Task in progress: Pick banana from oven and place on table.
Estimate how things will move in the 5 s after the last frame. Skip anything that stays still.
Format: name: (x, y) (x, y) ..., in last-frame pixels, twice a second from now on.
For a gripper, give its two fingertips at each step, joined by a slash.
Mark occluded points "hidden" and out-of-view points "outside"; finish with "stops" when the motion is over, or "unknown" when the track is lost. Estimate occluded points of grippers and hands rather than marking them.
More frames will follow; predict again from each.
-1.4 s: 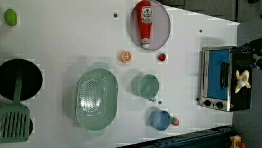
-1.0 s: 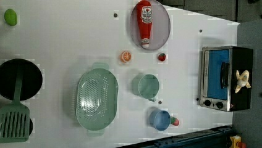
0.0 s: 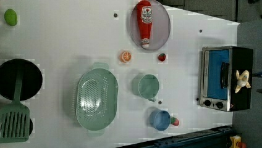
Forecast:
plush peeled banana: (242, 81) (242, 83) (243, 85) (243, 78) (257, 71) hidden hidden (206, 65) (184, 73) (175, 78) (171, 82)
black robot gripper: (252, 75)/(261, 87) (247, 80)/(256, 91) (239, 83)/(247, 92) (238, 79)/(243, 85) outside outside outside (202, 68)/(206, 71) (180, 75)/(184, 78) (172, 77)/(180, 84) outside

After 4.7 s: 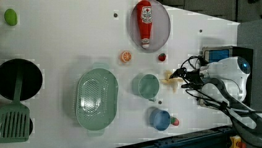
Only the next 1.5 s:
plush peeled banana: (172, 81) (171, 83) (170, 85) (169, 86)

